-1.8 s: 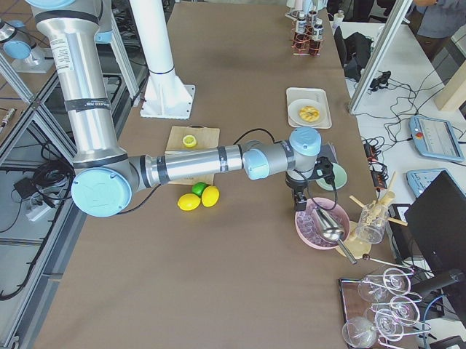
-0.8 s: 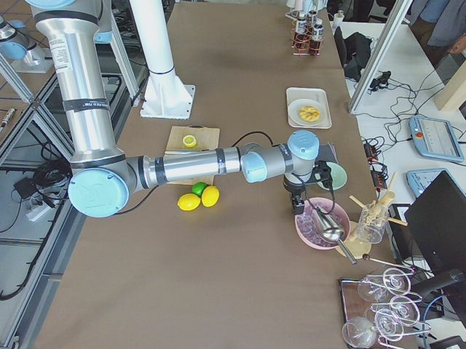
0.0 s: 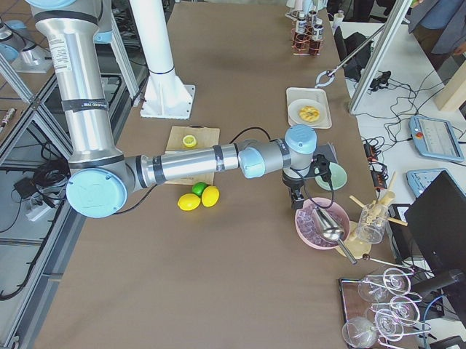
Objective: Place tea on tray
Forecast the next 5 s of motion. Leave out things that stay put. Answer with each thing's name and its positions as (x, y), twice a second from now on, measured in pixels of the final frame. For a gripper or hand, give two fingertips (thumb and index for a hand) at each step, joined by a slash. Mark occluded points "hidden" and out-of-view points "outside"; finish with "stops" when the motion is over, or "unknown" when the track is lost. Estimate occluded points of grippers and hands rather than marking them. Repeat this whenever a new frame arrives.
white plate with pastry: (307, 113) (307, 113) (307, 113) (307, 111) (308, 107) (310, 103) (310, 104) (310, 108) stops
long metal reacher tool: (364, 44) (360, 45) (355, 47) (352, 48) (353, 47) (353, 46) (373, 38) (400, 28) (426, 17) (430, 15) (431, 13)
hand on the right: (457, 50)/(453, 55) (457, 50)/(454, 54) (458, 50)/(455, 54) (459, 49)/(455, 54) (459, 49)/(455, 54) (459, 49)/(455, 54) (453, 45)/(449, 50) (445, 39)/(440, 44) (436, 33)/(432, 38) (436, 28)/(432, 34) (437, 24)/(433, 30)
robot's left gripper: outside outside outside outside outside outside/(279, 5) (281, 4)/(283, 9) (287, 6)/(289, 12) (294, 8)/(296, 14) (296, 10)/(297, 16) (298, 12)/(299, 18)
robot's right gripper: (288, 185)/(294, 207) (284, 180)/(291, 201) (281, 178)/(287, 200) stops

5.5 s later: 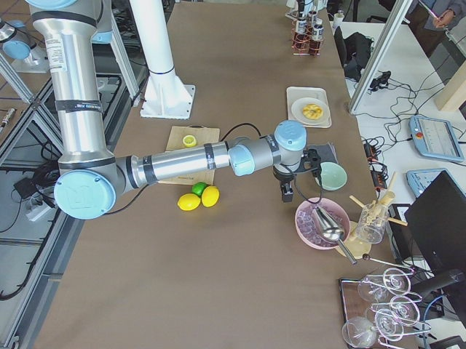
dark tea bottle with white cap: (300, 31) (300, 31) (300, 31) (300, 30) (301, 19) (296, 16) (290, 15) (283, 13) (274, 32) (264, 52) (253, 67)
long metal reacher tool: (431, 12) (419, 24) (409, 30) (405, 30) (405, 29) (405, 29) (405, 30) (405, 30) (406, 28) (408, 25) (411, 26)
hand on the left: outside outside (373, 12)/(368, 17) (369, 14)/(363, 19) (370, 13)/(365, 18) (369, 13)/(364, 18) (369, 14)/(363, 19) (368, 14)/(363, 20) (371, 10)/(365, 15) (374, 5)/(367, 9) (377, 3)/(370, 7)
hand on the right: (438, 20)/(435, 25) (431, 29)/(429, 35) (425, 35)/(424, 40) (420, 35)/(420, 41) (420, 36)/(420, 41) (420, 36)/(420, 41) (420, 36)/(420, 41) (420, 36)/(420, 41) (423, 33)/(422, 39) (426, 31)/(423, 37) (428, 32)/(425, 38)
robot's left gripper: (299, 12)/(300, 18) (300, 13)/(300, 18) (300, 13)/(301, 17) (302, 13)/(302, 15) (303, 3)/(303, 5) outside outside outside (271, 11)/(272, 13) (261, 30)/(264, 32) (252, 49)/(256, 51)
robot's right gripper: (280, 176)/(285, 198) (279, 178)/(283, 200) (278, 179)/(282, 201) (278, 179)/(282, 201) (278, 179)/(281, 201) (278, 179)/(281, 201) (278, 176)/(282, 198) (282, 161)/(286, 183) (284, 137)/(286, 158) (287, 131)/(288, 151) (285, 132)/(287, 152)

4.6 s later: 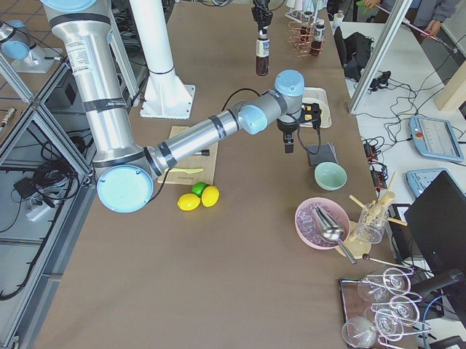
dark tea bottle with white cap: (262, 55) (251, 70) (244, 78) (244, 84) (245, 87) stops
long metal reacher tool: (408, 25) (411, 26) (414, 27) (417, 27) (418, 28) (418, 28) (418, 28) (419, 28) stops
hand on the left: (374, 4)/(368, 8) (377, 3)/(371, 7) (381, 4)/(374, 7) (384, 5)/(378, 9) (386, 6)/(379, 9) (386, 6)/(379, 9) (385, 6)/(379, 9) (386, 7)/(379, 11) (387, 8)/(381, 12) (389, 8)/(383, 11) (391, 7)/(385, 10)
hand on the right: (427, 31)/(424, 36) (428, 32)/(425, 38) (432, 34)/(430, 39) (437, 35)/(434, 41) (439, 35)/(436, 41) (438, 35)/(435, 41) (438, 34)/(435, 40) (441, 35)/(438, 40) (443, 35)/(440, 41) stops
robot's left gripper: (260, 33)/(264, 35) (250, 52)/(254, 54) (241, 61)/(245, 64) (242, 67)/(246, 70) (243, 70)/(246, 72) (242, 69)/(246, 72) (240, 66)/(247, 72) (240, 60)/(248, 66) (252, 44)/(257, 50) (269, 23)/(270, 31) (280, 5)/(279, 13)
robot's right gripper: (287, 131)/(288, 151) (285, 132)/(287, 152) (284, 133)/(285, 152) (284, 134)/(285, 153) (284, 135)/(285, 155) (284, 135)/(285, 155) (285, 133)/(286, 152) (288, 118)/(289, 137) (283, 91)/(280, 108) (262, 67)/(255, 81) (242, 63)/(236, 76)

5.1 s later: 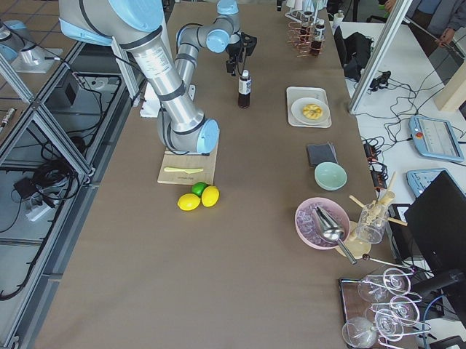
dark tea bottle with white cap: (245, 89) (245, 89) (245, 89) (245, 89) (245, 89) (245, 89) (245, 89) (247, 89) (255, 85) (269, 79) (283, 79)
long metal reacher tool: (422, 31) (422, 31) (420, 30) (419, 29) (410, 23) (398, 13) (394, 11) (392, 11) (389, 10) (388, 10) (392, 12)
hand on the left: (391, 7)/(386, 10) (389, 8)/(383, 12) (388, 7)/(382, 10) (388, 5)/(382, 9) (379, 4)/(373, 8) (365, 4)/(359, 9) (357, 4)/(352, 8) (354, 3)/(349, 8) stops
hand on the right: (442, 39)/(439, 44) (439, 39)/(436, 44) (437, 39)/(434, 44) (435, 39)/(433, 44) (430, 30)/(429, 35) (423, 16)/(424, 21) (417, 12)/(418, 17) (413, 11)/(415, 16) (412, 10)/(413, 15) stops
robot's left gripper: (281, 4)/(279, 11) (278, 4)/(276, 10) outside/(270, 4) stops
robot's right gripper: (240, 63)/(234, 76) (241, 65)/(236, 76) (245, 65)/(244, 75) (247, 67)/(247, 75) (249, 71)/(249, 78) (245, 70)/(245, 77) (247, 71)/(247, 77) (246, 72)/(246, 77) (255, 68)/(254, 73) (273, 59)/(273, 63) (299, 53)/(299, 57)

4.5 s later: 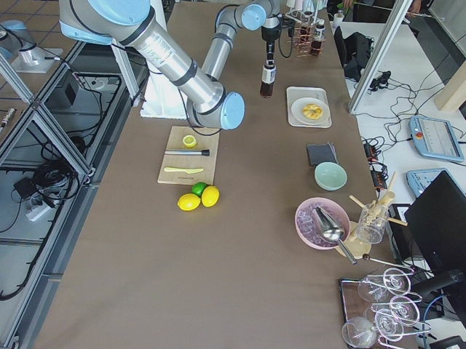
dark tea bottle with white cap: (268, 79) (282, 79) (296, 79) (309, 79) stops
long metal reacher tool: (387, 10) (391, 12) (395, 13) (399, 15) (399, 15) (400, 15) (397, 15) hidden hidden hidden hidden
robot's right gripper: (271, 60)/(270, 65) (297, 53)/(297, 57) (313, 61)/(313, 65) (313, 62)/(312, 66) (313, 61)/(313, 65) (313, 62)/(313, 66) (314, 55)/(313, 65) (317, 41)/(317, 53) (320, 54)/(323, 67) (324, 92)/(332, 106) (321, 150)/(334, 168)

